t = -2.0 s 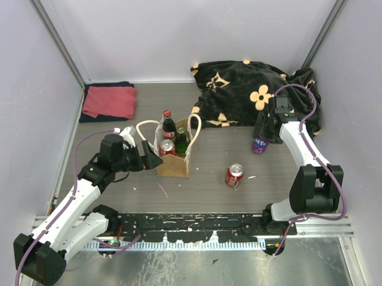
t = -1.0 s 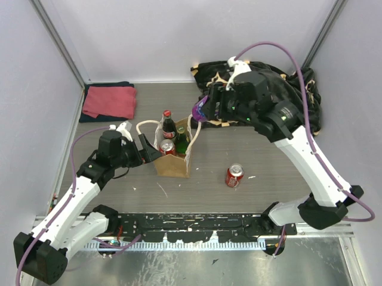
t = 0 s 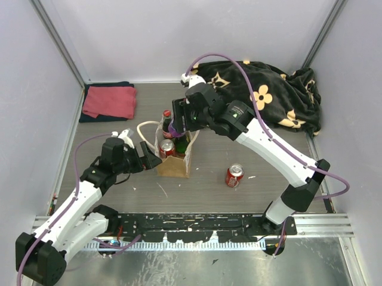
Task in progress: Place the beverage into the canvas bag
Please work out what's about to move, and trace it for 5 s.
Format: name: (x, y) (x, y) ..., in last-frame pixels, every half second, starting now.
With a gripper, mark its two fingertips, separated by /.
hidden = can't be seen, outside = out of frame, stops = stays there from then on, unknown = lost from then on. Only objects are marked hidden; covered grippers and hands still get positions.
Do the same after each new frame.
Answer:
purple soda can: (178, 127) hidden hidden hidden hidden hidden hidden (181, 159) stops
robot's left gripper: (145, 164)/(161, 160) (145, 166)/(161, 162) (145, 163)/(161, 159) (145, 162)/(161, 159) (145, 162)/(161, 159) (145, 162)/(161, 159) (145, 162)/(161, 159) (147, 160)/(162, 157) (150, 160)/(166, 152) (151, 157)/(166, 148) (149, 161)/(165, 154)
robot's right gripper: (174, 125)/(191, 121) (176, 139)/(191, 134) (178, 146)/(193, 141) (178, 154)/(192, 149) (176, 158)/(190, 152) (176, 158)/(190, 152) (177, 156)/(194, 149) (176, 145)/(195, 139) (191, 128)/(212, 124) (213, 143)/(234, 141) (227, 162)/(247, 162)

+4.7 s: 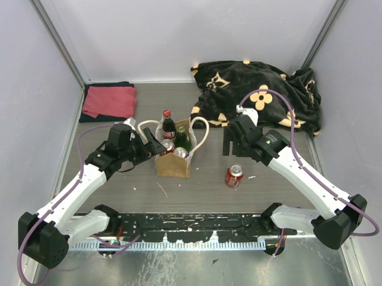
red cola can: (234, 176) (234, 176) (234, 176) (234, 166) (221, 140) (200, 116) (177, 131) (173, 137) (169, 147) (167, 152) (167, 154)
robot's left gripper: (150, 157)/(166, 149) (149, 161)/(164, 155) (149, 161)/(164, 155) (148, 161)/(164, 154) (145, 160)/(161, 154) (145, 160)/(162, 155) (148, 164)/(164, 160) (134, 161)/(151, 156) (133, 162)/(150, 156) stops
robot's right gripper: (226, 150)/(247, 150) (227, 169)/(247, 169) (227, 175)/(246, 175) (229, 173)/(245, 172) (224, 126)/(243, 127) (199, 117)/(217, 115) (175, 132)/(192, 127) (172, 138)/(188, 133) (165, 149)/(180, 142) (162, 157)/(177, 148) (158, 158)/(173, 150)

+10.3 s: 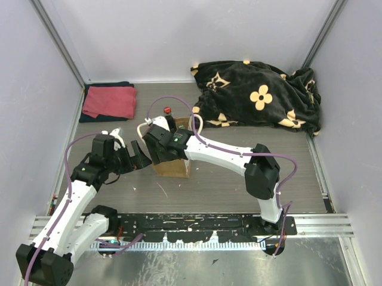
robot's right gripper: (160, 159)/(175, 153) (160, 160)/(174, 153) (159, 161)/(174, 153) (157, 162)/(173, 154) (158, 162)/(175, 154) (163, 161)/(182, 153) (163, 161)/(182, 153) (162, 163)/(174, 158) (159, 161)/(175, 154) (157, 159)/(174, 151) (156, 150)/(177, 141)

